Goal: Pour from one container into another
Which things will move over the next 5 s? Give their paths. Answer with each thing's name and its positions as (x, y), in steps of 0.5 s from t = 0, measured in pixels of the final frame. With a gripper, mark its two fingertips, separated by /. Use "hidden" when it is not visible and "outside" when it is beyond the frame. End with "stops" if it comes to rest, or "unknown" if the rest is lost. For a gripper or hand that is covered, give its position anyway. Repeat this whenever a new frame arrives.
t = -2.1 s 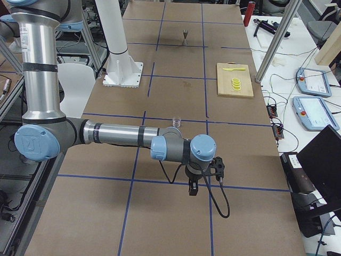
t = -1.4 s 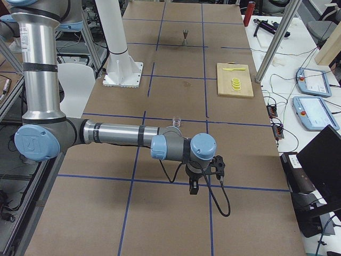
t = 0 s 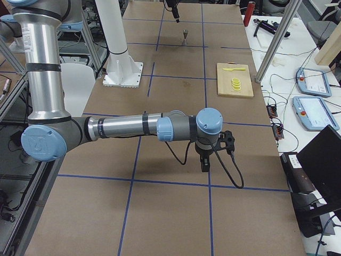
steel jigger: (185, 37) (185, 37) (185, 37) (185, 37) (185, 37) (185, 37) (185, 37) (185, 37) (185, 37) (186, 35) (189, 30)
robot's left gripper: (179, 20)/(179, 24) (173, 28)/(174, 32) (176, 32)/(177, 38) (180, 35)/(182, 40) (183, 37)/(185, 42) (185, 36)/(187, 42) (186, 38)/(187, 43) (187, 38)/(188, 43) (187, 38)/(189, 42) (189, 39)/(189, 40) (193, 33)/(193, 34)
robot's right gripper: (202, 149)/(204, 168) (203, 125)/(205, 142) (194, 104)/(194, 119) (184, 97)/(183, 111) (179, 98)/(177, 112) (175, 99)/(173, 112) (173, 99)/(172, 112) stops

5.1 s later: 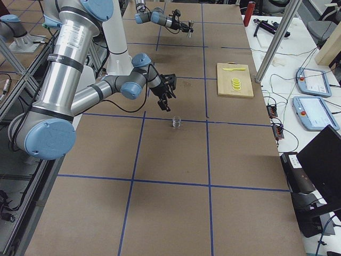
robot's right gripper: (171, 99)/(169, 111) (171, 99)/(170, 110) (172, 110)/(173, 121) (173, 111)/(174, 121) (174, 113)/(176, 123) (175, 117)/(177, 128) (178, 116)/(180, 126) (179, 116)/(181, 125) (180, 117)/(182, 126) (180, 118)/(182, 126) (183, 120)/(184, 125)

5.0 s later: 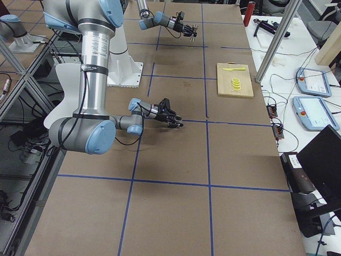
small clear glass cup: (176, 122) (183, 116) (190, 111) (193, 101) (193, 87) (192, 74) (189, 67) (188, 63) (189, 60) (192, 58) (195, 57)
steel jigger: (193, 33) (193, 36) (193, 40) (192, 44) (190, 49) (188, 54) (187, 58) (186, 59) (185, 61) stops
robot's left gripper: (197, 36)/(197, 38) (197, 36)/(197, 38) (197, 41)/(196, 42) (194, 49)/(194, 51) (191, 57)/(189, 58) (188, 62)/(186, 63) (188, 63)/(186, 64) (188, 65)/(186, 66) (188, 66)/(186, 67) stops
robot's right gripper: (182, 120)/(183, 126) (188, 118)/(190, 124) (195, 113)/(198, 118) (197, 94)/(201, 98) (196, 77)/(201, 80) (195, 71)/(200, 74) (190, 68)/(195, 69) (186, 64)/(192, 64) (188, 61)/(194, 61) (194, 60)/(199, 59) (195, 58)/(201, 57)

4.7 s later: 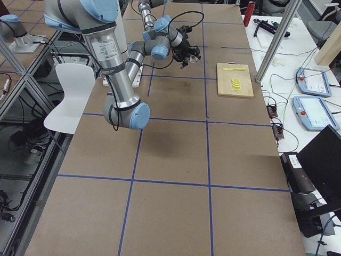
small clear glass cup: (194, 58) (195, 56) (195, 55) (194, 55) (193, 54) (193, 53) stops
robot's right gripper: (194, 59)/(200, 59) (196, 57)/(202, 56) (197, 58)/(203, 56) (196, 57)/(201, 55) (193, 57)/(199, 54) (194, 56)/(199, 52) (195, 54)/(200, 49) stops

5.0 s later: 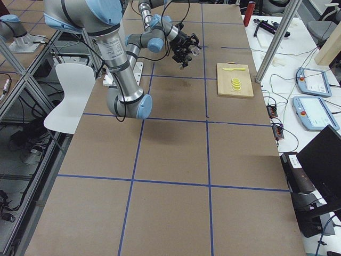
small clear glass cup: (195, 51) (195, 50) (195, 49) (195, 47) (195, 53) (195, 59) (195, 67) (193, 80) (193, 89) (194, 97) (194, 100)
steel jigger: (185, 62) (185, 62) (185, 62) (185, 61) (188, 56) (191, 51) (194, 42) (196, 29) (196, 23) (193, 23) (190, 27)
robot's left gripper: (187, 68)/(185, 69) (187, 68)/(185, 68) (187, 67)/(185, 68) (187, 67)/(185, 68) (188, 66)/(185, 67) (190, 60)/(188, 61) (196, 48)/(195, 49) (201, 33)/(200, 34) (201, 22)/(202, 23) (198, 24)/(198, 25) (192, 30)/(192, 32)
robot's right gripper: (196, 55)/(201, 49) (196, 53)/(201, 48) (196, 52)/(201, 47) (197, 50)/(202, 47) (198, 50)/(202, 49) (198, 56)/(202, 58) (201, 62)/(204, 67) (199, 77)/(200, 82) (201, 87)/(201, 93) (201, 95)/(201, 101) (200, 98)/(200, 105)

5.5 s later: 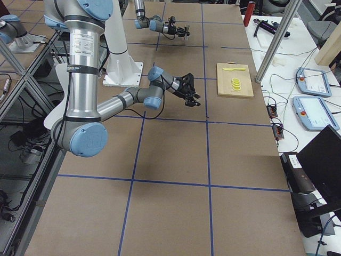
small clear glass cup: (193, 101) (193, 101) (193, 101) (191, 103) (188, 105) (187, 108) (186, 112) (184, 115) (181, 116) (180, 118) (178, 120)
robot's left gripper: (190, 35)/(190, 37) (189, 37)/(189, 39) (188, 37)/(189, 39) (188, 37)/(188, 40) (185, 35)/(185, 40) (182, 36)/(181, 42) (177, 34)/(175, 39) (171, 30)/(168, 34) (171, 26)/(167, 29) (172, 23)/(168, 26) (173, 22)/(168, 26)
robot's right gripper: (200, 99)/(200, 105) (200, 99)/(200, 105) (199, 99)/(200, 105) (198, 100)/(198, 107) (195, 102)/(195, 108) (194, 105)/(194, 111) (193, 110)/(194, 116) (190, 113)/(191, 119) (187, 114)/(187, 120) (184, 115)/(184, 121) (183, 118)/(183, 124)

